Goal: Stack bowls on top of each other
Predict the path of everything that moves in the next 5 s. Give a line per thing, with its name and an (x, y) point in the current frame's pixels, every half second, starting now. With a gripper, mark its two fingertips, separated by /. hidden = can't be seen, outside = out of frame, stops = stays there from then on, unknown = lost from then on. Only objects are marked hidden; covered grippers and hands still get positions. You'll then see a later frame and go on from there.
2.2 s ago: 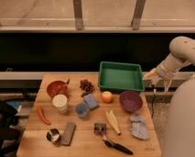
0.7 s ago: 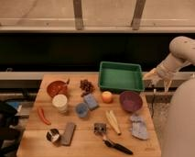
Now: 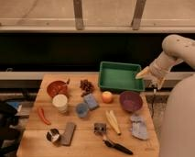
robot's right gripper: (139, 78)/(160, 88) (123, 77)/(143, 84) (100, 78)/(120, 83) (82, 82)/(102, 85) (84, 82)/(104, 85) (81, 81)/(100, 84) (64, 79)/(83, 80) (59, 83)/(77, 82) (59, 85)/(77, 84) (59, 91)/(77, 91) (58, 92)/(74, 94)

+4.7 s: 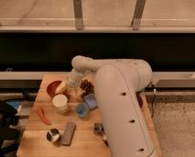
red bowl: (57, 89) (57, 89) (55, 91) (55, 91) (60, 85) (66, 79) (72, 74) (79, 74) (85, 77) (90, 79) (94, 79)
metal spoon: (63, 87) (63, 87) (61, 87) (60, 86) (66, 82) (71, 78) (77, 75) (84, 76) (91, 78) (95, 80) (100, 80)
robot's right gripper: (59, 91)/(77, 93) (55, 91)/(72, 93) (60, 93)/(67, 93) (65, 92)/(66, 92) (67, 88)/(68, 88) (74, 79)/(75, 79) (84, 76)/(85, 76) (90, 76)/(91, 76) (100, 81)/(101, 81) (102, 82)/(104, 83) (106, 82)/(107, 83)

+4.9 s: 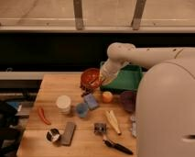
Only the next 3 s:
red bowl: (91, 79) (107, 80) (117, 85) (128, 89) (130, 94) (130, 98) (130, 102)
metal spoon: (97, 79) (112, 82) (122, 86) (132, 90) (134, 93) (134, 96) (134, 98)
robot's right gripper: (104, 82)/(105, 83) (118, 85)/(119, 86) (132, 92)/(133, 93) (135, 94)/(141, 102) (134, 92)/(145, 109) (131, 96)/(143, 112) (132, 90)/(145, 106)

